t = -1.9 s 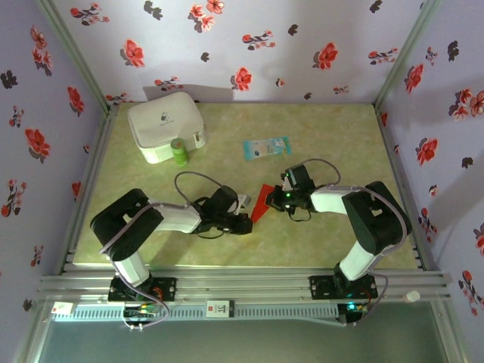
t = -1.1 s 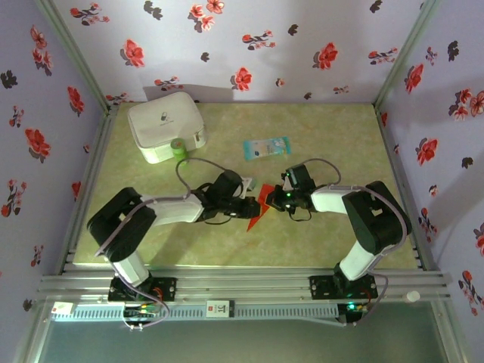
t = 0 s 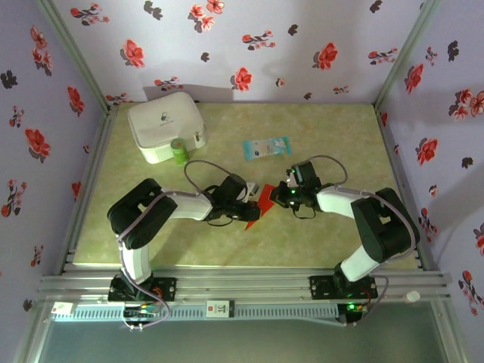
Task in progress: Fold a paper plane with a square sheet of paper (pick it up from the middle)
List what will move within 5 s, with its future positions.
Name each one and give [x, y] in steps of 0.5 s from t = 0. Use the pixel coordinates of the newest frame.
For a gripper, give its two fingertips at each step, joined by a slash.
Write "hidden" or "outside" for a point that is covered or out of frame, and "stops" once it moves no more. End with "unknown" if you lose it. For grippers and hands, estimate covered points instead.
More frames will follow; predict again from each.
robot's left gripper: [260, 215]/[260, 215] [259, 215]/[259, 215] [259, 215]/[259, 215] [259, 215]/[259, 215] [260, 214]/[260, 214] [261, 215]/[261, 215] [260, 215]/[260, 215] [265, 217]/[266, 217] [258, 223]/[258, 223] [254, 224]/[255, 224] [262, 215]/[263, 215]
robot's right gripper: [270, 198]/[271, 199] [263, 207]/[263, 207] [274, 199]/[274, 199] [292, 187]/[292, 188] [274, 191]/[274, 192] [268, 199]/[268, 200] stops

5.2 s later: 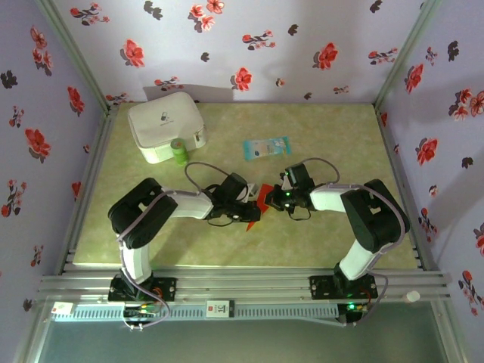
robot's left gripper: [260, 217]/[261, 217] [256, 218]/[256, 218] [243, 224]/[244, 224] [260, 214]/[262, 214] [250, 225]/[252, 226] [238, 231]/[239, 231] [232, 209]/[234, 208] [244, 205]/[248, 204] [251, 206]/[255, 205] [255, 207]/[258, 207] [259, 210]/[263, 209]
robot's right gripper: [266, 203]/[266, 203] [266, 203]/[267, 203] [267, 202]/[267, 202] [267, 202]/[267, 202] [267, 202]/[267, 202] [267, 202]/[267, 202] [262, 199]/[262, 199] [283, 203]/[285, 204] [280, 201]/[282, 202] [277, 203]/[280, 205] [274, 206]/[276, 207]

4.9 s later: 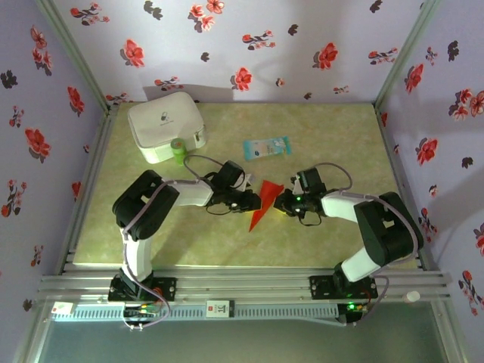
red paper plane: [265, 200] [264, 200] [236, 196] [230, 197] [230, 200] [231, 200] [232, 199] [234, 198] [236, 197] [240, 196] [241, 196]
robot's left gripper: [258, 209]/[262, 208] [262, 210]/[262, 210] [234, 199]/[234, 199] [228, 203]/[229, 203] [228, 205]/[229, 205] [228, 205]/[231, 205] [230, 208]/[233, 208] [231, 207]/[235, 208] [233, 206]/[239, 207] [235, 205]/[243, 205] [238, 202]/[246, 202]
robot's right gripper: [274, 206]/[277, 207] [274, 206]/[276, 207] [276, 200]/[279, 202] [267, 199]/[271, 201] [267, 199]/[271, 201] [267, 200]/[271, 202] [267, 200]/[272, 203] [269, 201]/[274, 204] [275, 199]/[279, 201] stops

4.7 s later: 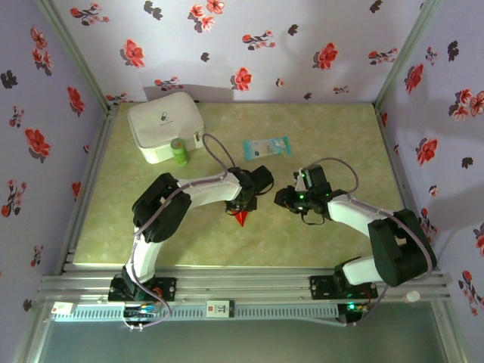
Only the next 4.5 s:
robot's left gripper: [236, 205]/[244, 205] [238, 201]/[246, 201] [230, 186]/[239, 186] [166, 187]/[188, 183] [128, 192]/[153, 183] [123, 182]/[151, 176] [133, 172]/[159, 170] [128, 173]/[154, 169] stops
robot's right gripper: [275, 200]/[280, 202] [275, 198]/[280, 201] [283, 195]/[288, 198] [324, 164]/[350, 171] [335, 164]/[360, 171] [329, 168]/[353, 172] stops

